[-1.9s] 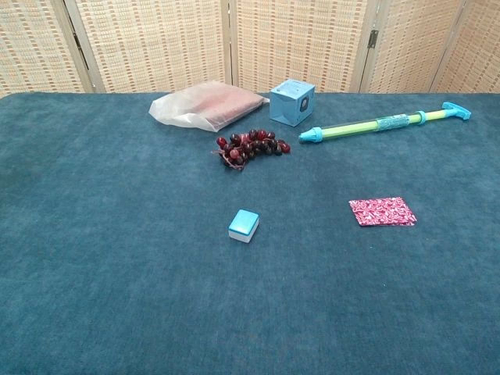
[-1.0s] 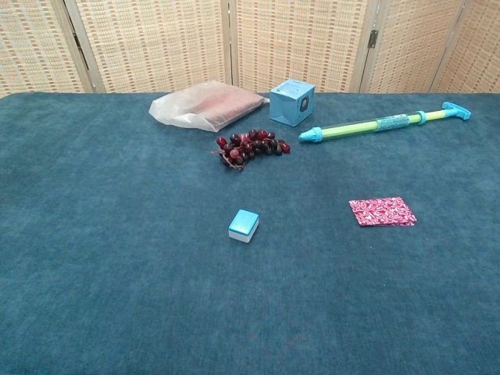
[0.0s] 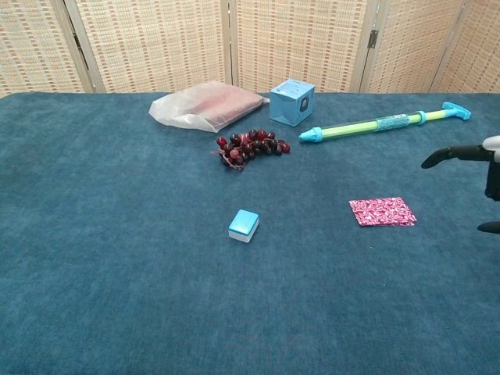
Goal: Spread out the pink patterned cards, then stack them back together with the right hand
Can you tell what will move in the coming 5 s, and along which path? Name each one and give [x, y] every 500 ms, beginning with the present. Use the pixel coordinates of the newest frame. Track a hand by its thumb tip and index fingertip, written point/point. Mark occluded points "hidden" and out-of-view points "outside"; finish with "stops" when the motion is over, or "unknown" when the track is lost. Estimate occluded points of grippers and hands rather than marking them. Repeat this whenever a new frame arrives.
pink patterned card: [382, 211] [382, 211] [382, 211] [386, 217] [403, 243] [407, 248] stops
pink patterned card: [382, 213] [382, 213] [382, 213] [382, 213] [383, 213] [383, 213] [392, 213] [419, 213] [434, 213] [435, 213] [450, 209]
black and silver robot hand: [479, 228]/[423, 166] [452, 239]/[402, 190] [431, 242]/[387, 203] [430, 251]/[384, 215] [454, 281]/[399, 240] [445, 264]/[396, 224] [442, 256]/[395, 218] [471, 254]/[424, 217] [481, 253]/[434, 215] [469, 253]/[422, 216] [484, 247]/[439, 210]

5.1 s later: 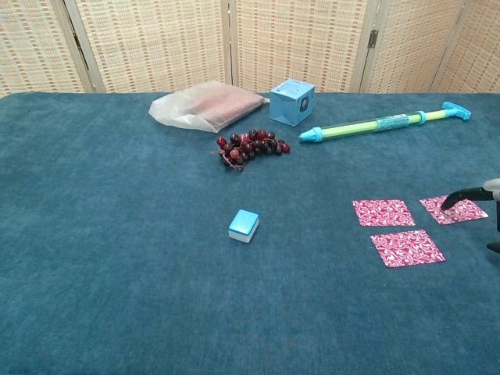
pink patterned card: [384, 213] [384, 213] [384, 213] [384, 213] [384, 213] [384, 213] [383, 212] [384, 209] [392, 227] [409, 245] [408, 248]
black and silver robot hand: [488, 246]/[443, 208] [455, 259]/[407, 212] [438, 267]/[397, 227] [427, 245]/[391, 207] [407, 229]/[379, 196] [400, 228]/[375, 196] [399, 227]/[377, 198] [401, 222]/[379, 195] [412, 242]/[383, 211] [431, 260]/[399, 228] [431, 262]/[397, 232]

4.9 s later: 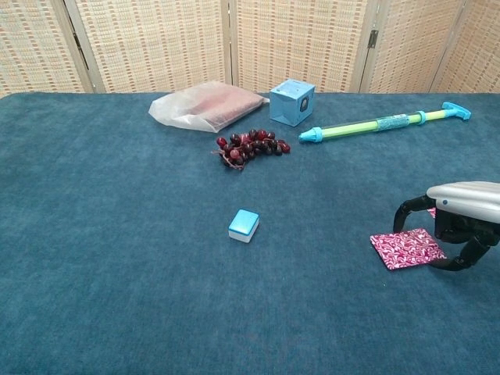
pink patterned card: [454, 209] [454, 209] [454, 209] [454, 209] [454, 209] [454, 209] [454, 209] [452, 206] [433, 224] [418, 243] [415, 249]
black and silver robot hand: [430, 262]/[397, 232] [432, 262]/[398, 231] [435, 256]/[397, 221] [452, 239]/[414, 201] [478, 220]/[445, 185] [470, 222]/[440, 189] [468, 223]/[442, 193] [469, 218]/[445, 191] [455, 235]/[427, 208] [440, 254]/[411, 225] [436, 259]/[405, 228]

